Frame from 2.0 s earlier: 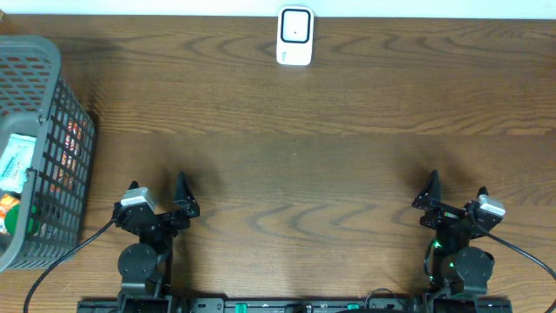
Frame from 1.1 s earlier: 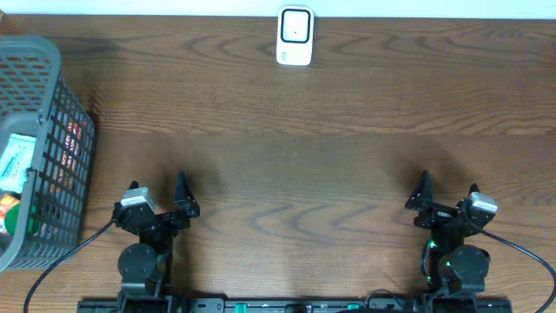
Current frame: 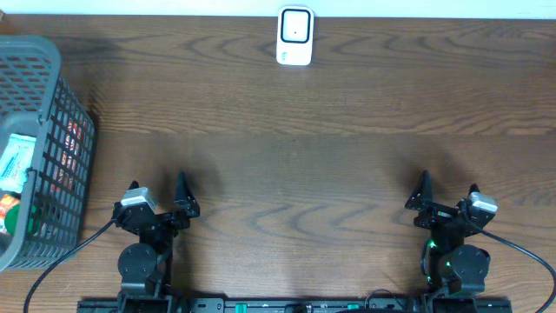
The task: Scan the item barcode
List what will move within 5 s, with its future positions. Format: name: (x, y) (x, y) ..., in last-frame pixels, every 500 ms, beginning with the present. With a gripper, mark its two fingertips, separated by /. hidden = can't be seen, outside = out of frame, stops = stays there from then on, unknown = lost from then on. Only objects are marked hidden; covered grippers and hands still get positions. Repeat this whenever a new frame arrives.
robot's left gripper: (136, 182)/(180, 173) (147, 183)/(190, 177) (151, 158)/(196, 154) (155, 145)/(199, 140) (136, 111)/(188, 109) (130, 88)/(185, 89) (66, 77)/(121, 63) outside/(0, 97) outside (9, 227)/(20, 179) outside/(10, 197)

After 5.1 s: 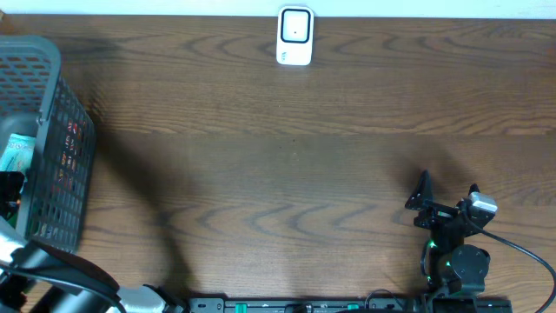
small jar with green lid: (25, 222) (25, 222) hidden hidden hidden hidden hidden hidden hidden (229, 143) (229, 143)
robot's left gripper: outside/(12, 197) (8, 243)/(23, 199) (17, 241)/(31, 198) (31, 241)/(41, 205) (29, 237)/(38, 208) outside (83, 116)/(100, 88) (200, 122)/(228, 112) (218, 148)/(243, 142) (211, 151)/(248, 142) (197, 121)/(240, 110)

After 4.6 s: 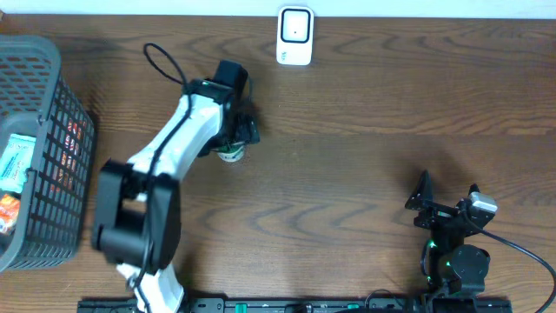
robot's left gripper: (209, 145)/(247, 136) (193, 119)/(238, 108) (175, 113)/(222, 100) (106, 93)/(158, 67) (4, 102)/(56, 60) outside/(27, 39) outside outside outside outside outside

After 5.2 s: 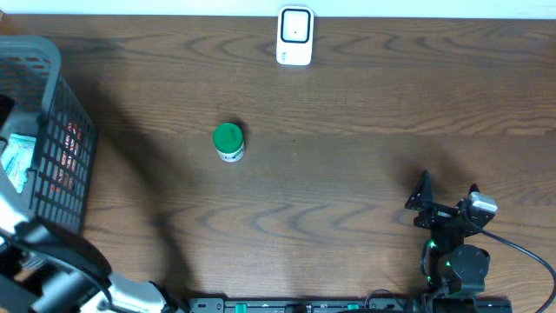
robot's left gripper: outside (9, 168)/(31, 131) (5, 165)/(36, 134) (3, 164)/(44, 146) (16, 157)/(18, 156) outside outside (2, 166)/(41, 156) (1, 170)/(21, 167) (3, 171)/(5, 171) outside

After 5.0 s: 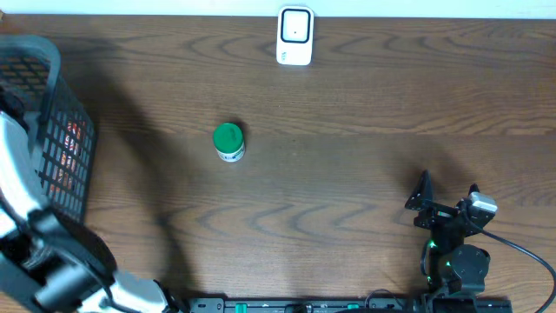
white and teal packet: hidden hidden hidden (356, 164) (351, 174) (344, 184) (341, 188) stops
robot's left gripper: outside outside (253, 71)/(256, 72) (357, 152)/(357, 153) (348, 172)/(348, 172) (326, 164)/(338, 175) (271, 45)/(308, 76) outside outside outside outside/(6, 198)

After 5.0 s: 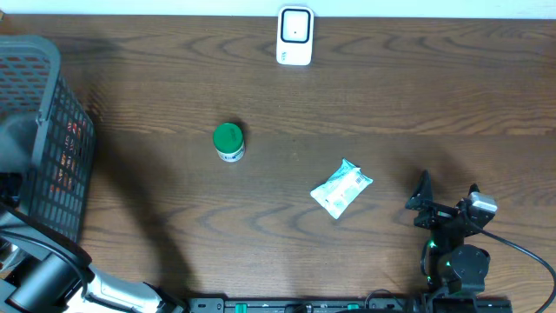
small orange pack: hidden hidden hidden hidden hidden hidden (79, 51) (196, 110) (290, 156) stops
robot's left gripper: outside/(6, 198) outside/(3, 197) outside/(3, 217) outside/(1, 218) (2, 239)/(6, 211) outside (172, 42)/(188, 33) (275, 129)/(302, 132) (277, 126)/(314, 135) outside/(47, 24) outside

